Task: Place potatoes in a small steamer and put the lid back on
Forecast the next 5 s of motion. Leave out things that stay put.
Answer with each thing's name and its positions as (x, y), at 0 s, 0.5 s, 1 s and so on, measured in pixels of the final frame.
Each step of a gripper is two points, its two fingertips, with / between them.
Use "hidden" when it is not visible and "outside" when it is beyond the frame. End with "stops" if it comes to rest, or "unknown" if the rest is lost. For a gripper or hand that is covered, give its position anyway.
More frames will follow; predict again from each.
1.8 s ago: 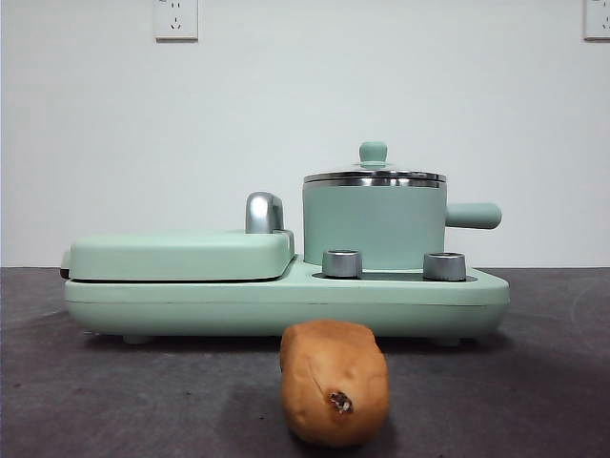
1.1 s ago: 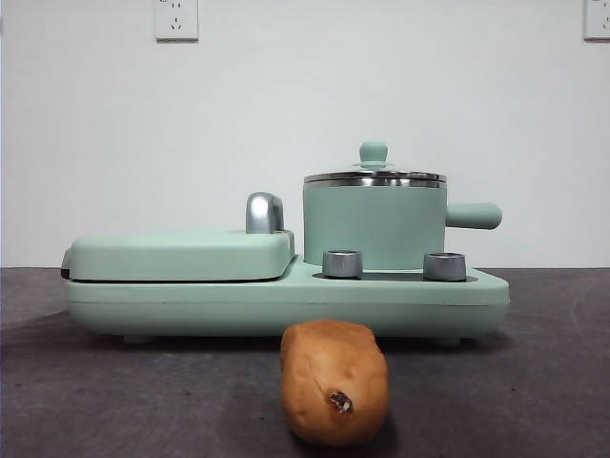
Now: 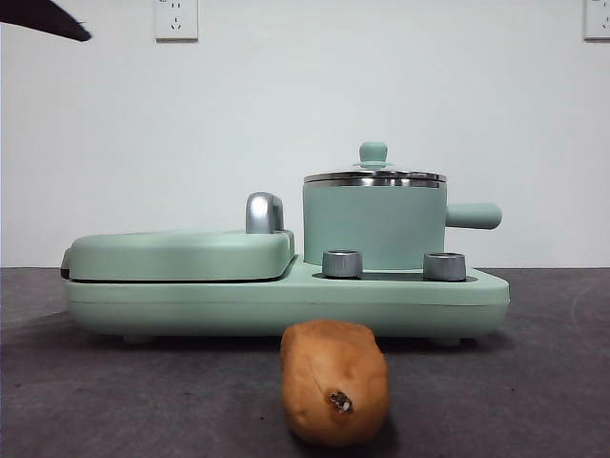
orange-brown potato: (335, 383) (335, 383) (335, 383) (335, 383) (335, 383) (335, 383) (335, 383) (335, 383) (335, 383) (325, 349) (328, 213)
glass lid with green knob: (375, 169) (375, 169) (375, 169) (375, 169) (375, 169) (375, 167) (313, 90) (247, 61) (205, 64) (194, 66) (193, 66)
left gripper: (91, 37)/(119, 0) (206, 56)/(252, 11) (308, 87)/(369, 40) (353, 149)/(408, 125) (360, 161)/(398, 154) (361, 158)/(391, 155) (296, 71)/(329, 69) (230, 38)/(263, 37) (190, 41)/(223, 42) (180, 43)/(213, 44) (179, 43)/(212, 45)
right gripper: outside outside outside outside outside outside (491, 0)/(546, 59) (360, 115)/(459, 169) (253, 314)/(393, 336) (254, 361)/(375, 346) (288, 229)/(367, 213)

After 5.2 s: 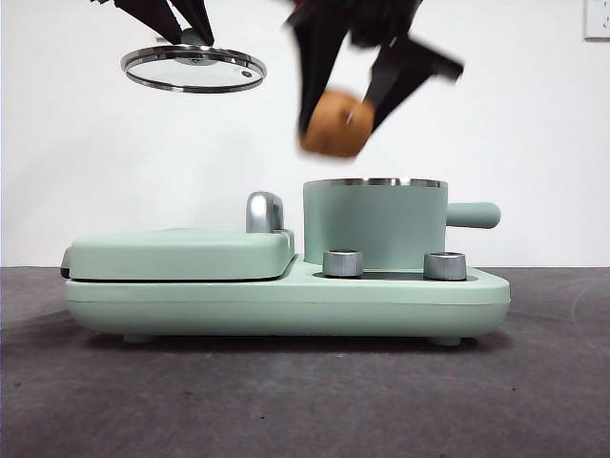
orange-brown potato: (336, 124) (373, 131) hidden hidden hidden hidden hidden hidden hidden hidden hidden
glass lid with green knob: (193, 66) (193, 66) (194, 66) (202, 65) (284, 60) (363, 129) (375, 164) (374, 167) stops
left gripper: (179, 44)/(212, 45) (179, 44)/(212, 45) (180, 44)/(212, 45) (188, 41)/(221, 43) (268, 35)/(300, 33) (347, 111)/(378, 106) (360, 153)/(391, 149) (359, 158)/(389, 154) (360, 160)/(391, 157) (350, 167)/(406, 156) outside
right gripper: (302, 135)/(367, 134) (349, 142)/(397, 138) (355, 204)/(400, 204) (378, 56)/(448, 76) outside outside outside outside outside outside outside

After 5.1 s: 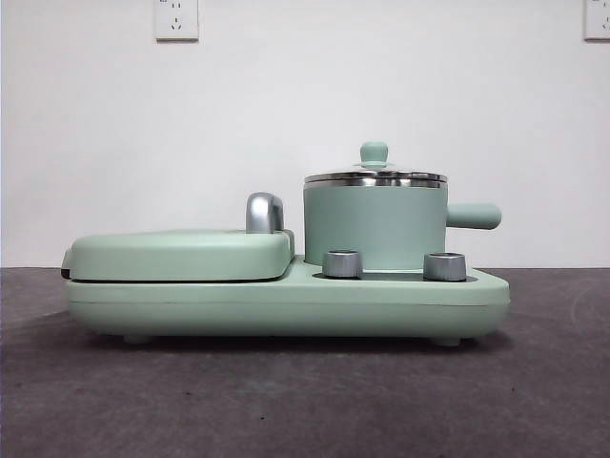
left gripper: outside (101, 31)/(102, 14) (27, 2)/(43, 0) outside (8, 13)/(11, 2) outside outside outside outside outside outside

